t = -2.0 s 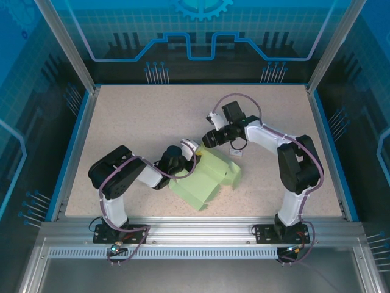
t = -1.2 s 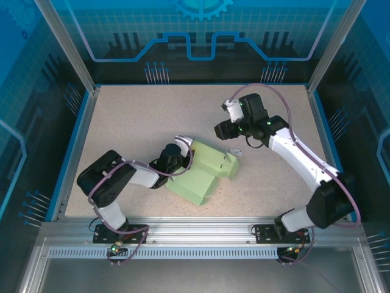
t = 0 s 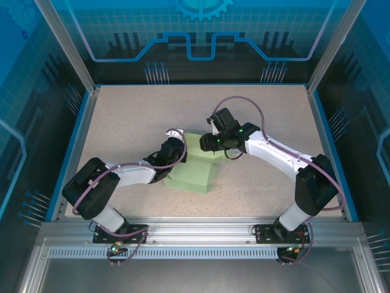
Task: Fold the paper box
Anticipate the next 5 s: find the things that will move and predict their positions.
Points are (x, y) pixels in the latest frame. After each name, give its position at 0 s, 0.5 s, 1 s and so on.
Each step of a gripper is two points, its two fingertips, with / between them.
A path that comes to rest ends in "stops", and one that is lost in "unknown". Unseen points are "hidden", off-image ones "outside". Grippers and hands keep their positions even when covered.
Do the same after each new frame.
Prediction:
light green paper box: (195, 163) (194, 161) (194, 160) (193, 159) (191, 160) (191, 159) (190, 156) (189, 155) (188, 156) (189, 156) (194, 156)
robot's left gripper: (180, 144)/(181, 144) (180, 141)/(181, 142) (180, 141)/(181, 141) (180, 140)/(181, 140) (179, 141)/(180, 141) (177, 139)/(178, 139) (173, 139)/(174, 139) (174, 140)/(175, 140) stops
robot's right gripper: (203, 145)/(213, 143) (210, 147)/(221, 146) (212, 158)/(225, 157) (209, 154)/(220, 154) (201, 154)/(211, 153) (207, 152)/(218, 149) (235, 138)/(244, 137) (217, 143)/(224, 142) (206, 143)/(213, 141) (208, 141)/(212, 140) (213, 140)/(215, 139)

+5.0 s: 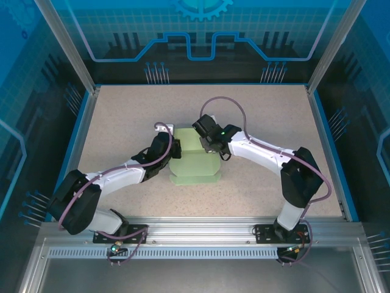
light green paper box: (194, 156) (191, 157) (191, 158) (190, 158) (189, 159) (188, 161) (185, 161) (192, 155) (197, 151) (197, 151) (196, 155)
robot's left gripper: (176, 141)/(177, 142) (176, 142)/(177, 143) (176, 144)/(177, 144) (175, 144)/(176, 144) (175, 144)/(176, 144) (174, 145)/(175, 146) (173, 152)/(174, 153) (182, 149)/(184, 149) (185, 135)/(193, 138) (163, 110)/(176, 112) (151, 146)/(165, 145)
robot's right gripper: (213, 140)/(215, 139) (211, 142)/(216, 140) (212, 146)/(216, 145) (210, 144)/(216, 142) (203, 145)/(214, 141) (207, 142)/(220, 138) (220, 136)/(233, 133) (225, 140)/(238, 138) (226, 142)/(238, 140) (209, 136)/(222, 134) (205, 152)/(216, 152)

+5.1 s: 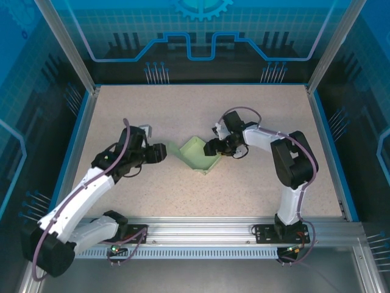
light green paper box: (196, 155) (189, 157) (197, 152) (200, 147) (201, 141) (202, 136) stops
robot's left gripper: (150, 151)/(163, 150) (146, 167)/(158, 165) (167, 160)/(178, 157) (184, 136)/(194, 134) (160, 127)/(172, 123) (161, 125)/(174, 122) (166, 130)/(180, 127) (167, 130)/(180, 128) (167, 131)/(181, 129) (164, 138)/(178, 136) (156, 137)/(170, 135)
robot's right gripper: (205, 154)/(216, 155) (201, 162)/(213, 162) (207, 160)/(218, 161) (211, 157)/(223, 159) (205, 156)/(217, 157) (229, 153)/(245, 153) (228, 151)/(244, 151) (227, 151)/(242, 152) (229, 151)/(242, 152) (226, 144)/(237, 142) (202, 147)/(211, 140)

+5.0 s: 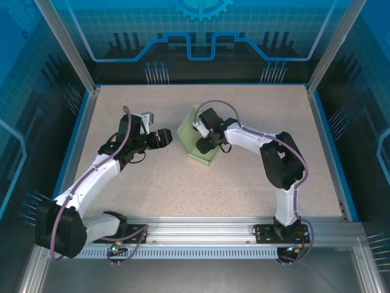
light green paper box: (200, 136) (200, 136) (199, 137) (197, 138) (192, 142) (192, 142) (192, 142) (193, 141) (197, 139) (201, 136) (206, 134)
small white printed card: hidden (207, 149) (206, 150) (204, 153) (196, 159) (196, 159) (196, 158) (196, 158) (199, 155) (202, 152) (206, 149)
robot's left gripper: (156, 138)/(170, 135) (155, 138)/(170, 135) (155, 139)/(170, 136) (153, 144)/(168, 140) (149, 146)/(165, 143) (160, 145)/(173, 144) (167, 141)/(175, 141) (171, 141)/(174, 141) (178, 134)/(179, 134) (187, 126)/(187, 126) (188, 130)/(189, 130)
robot's right gripper: (202, 148)/(210, 141) (201, 146)/(213, 138) (212, 134)/(224, 130) (208, 145)/(219, 142) (208, 145)/(220, 140) (205, 129)/(213, 124) (205, 127)/(209, 125) (205, 128)/(207, 127) (212, 124)/(212, 124) (221, 121)/(221, 121) (220, 123)/(220, 123)

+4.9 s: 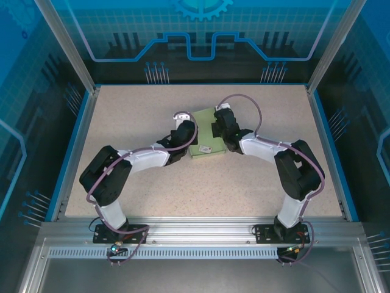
light green paper box: (205, 134) (207, 137) (208, 141) (208, 145) (207, 148) (206, 150) stops
small white printed card: (205, 149) (206, 152) (206, 154) (205, 155) stops
robot's left gripper: (188, 129)/(188, 129) (189, 134)/(189, 134) (190, 137)/(190, 137) (191, 141)/(191, 141) (190, 145)/(191, 146) (185, 151)/(193, 152) (177, 151)/(191, 153) (174, 124)/(190, 127) (191, 124)/(205, 130) (194, 132)/(207, 137) (194, 138)/(206, 143)
robot's right gripper: (220, 122)/(220, 122) (220, 125)/(221, 125) (222, 131)/(223, 131) (223, 137)/(224, 137) (224, 141)/(225, 141) (223, 144)/(223, 144) (223, 144)/(224, 144) (223, 144)/(224, 144) (223, 144)/(223, 144) (223, 146)/(225, 146) (223, 152)/(230, 151)

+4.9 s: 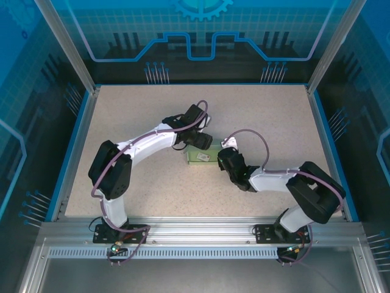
light green paper box: (205, 152) (205, 152) (206, 152) (206, 152) (205, 152) (204, 153) (204, 154) (209, 163) (212, 165) (211, 164) (209, 163)
robot's left gripper: (194, 137)/(206, 143) (195, 141)/(207, 147) (194, 146)/(207, 151) (190, 146)/(202, 150) (181, 148)/(194, 153) (180, 140)/(195, 144) (190, 138)/(203, 142) (191, 158)/(202, 161) stops
robot's right gripper: (223, 152)/(230, 151) (223, 153)/(232, 149) (222, 141)/(231, 140) (218, 150)/(227, 149) (217, 146)/(226, 144) (219, 148)/(230, 144) (217, 159)/(228, 154) (214, 161)/(225, 157) (224, 170)/(236, 170) (219, 169)/(226, 169) (217, 164)/(219, 164)

